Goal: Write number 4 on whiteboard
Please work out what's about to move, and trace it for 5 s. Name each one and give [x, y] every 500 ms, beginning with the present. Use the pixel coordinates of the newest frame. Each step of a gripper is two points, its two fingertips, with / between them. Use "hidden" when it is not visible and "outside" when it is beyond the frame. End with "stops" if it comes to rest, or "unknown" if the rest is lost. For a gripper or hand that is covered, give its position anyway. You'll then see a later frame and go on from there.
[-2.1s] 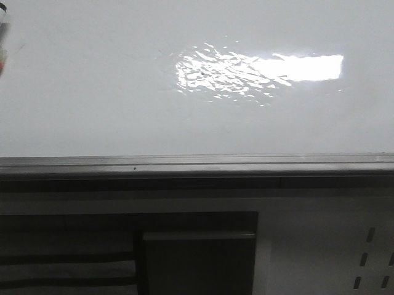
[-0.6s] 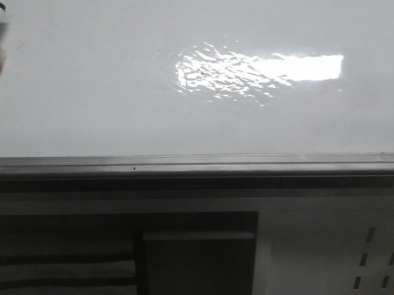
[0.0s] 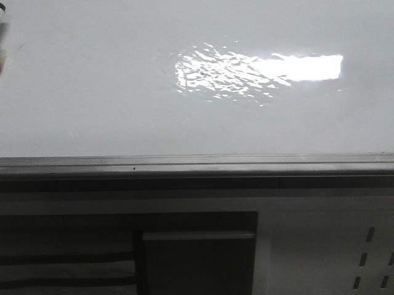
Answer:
black marker wrapped in tape: [1, 38] [1, 38] [1, 38] [1, 38] [1, 38] [1, 38] [1, 38] [2, 37] [36, 34] [94, 29] [181, 26]
robot's left gripper: outside outside outside outside outside outside outside outside outside [67, 21]/[68, 22] [190, 27]/[190, 30]

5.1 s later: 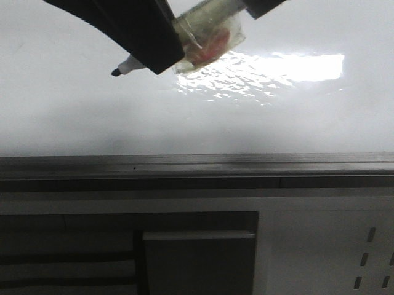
black marker wrapped in tape: [200, 26] [200, 26] [203, 24] [203, 23] [204, 23] [323, 5] [336, 4] [325, 12] [322, 25] [318, 37] [291, 76]
robot's left gripper: [192, 25]/[193, 28] [193, 26]/[193, 30] [196, 22]/[196, 26] [196, 21]/[197, 25] [197, 17]/[198, 25] outside outside outside outside outside outside
robot's right gripper: outside outside outside [242, 3]/[238, 2] [243, 2]/[240, 2] outside outside outside [263, 38]/[271, 39] [309, 45]/[316, 46] [281, 25]/[289, 26]

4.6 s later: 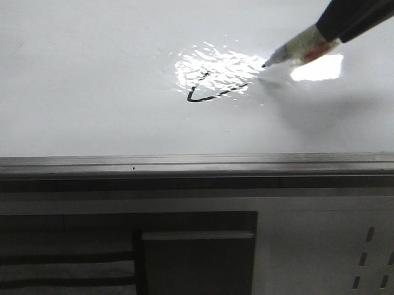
black marker wrapped in tape: [317, 40] [284, 85] [272, 61] [277, 4] [290, 6] [274, 7] [198, 5] hidden hidden hidden hidden
robot's left gripper: outside outside outside outside outside/[282, 3] outside/[279, 2] outside outside outside outside outside
robot's right gripper: [327, 26]/[335, 27] [273, 61]/[280, 62] outside outside outside outside outside outside outside outside outside

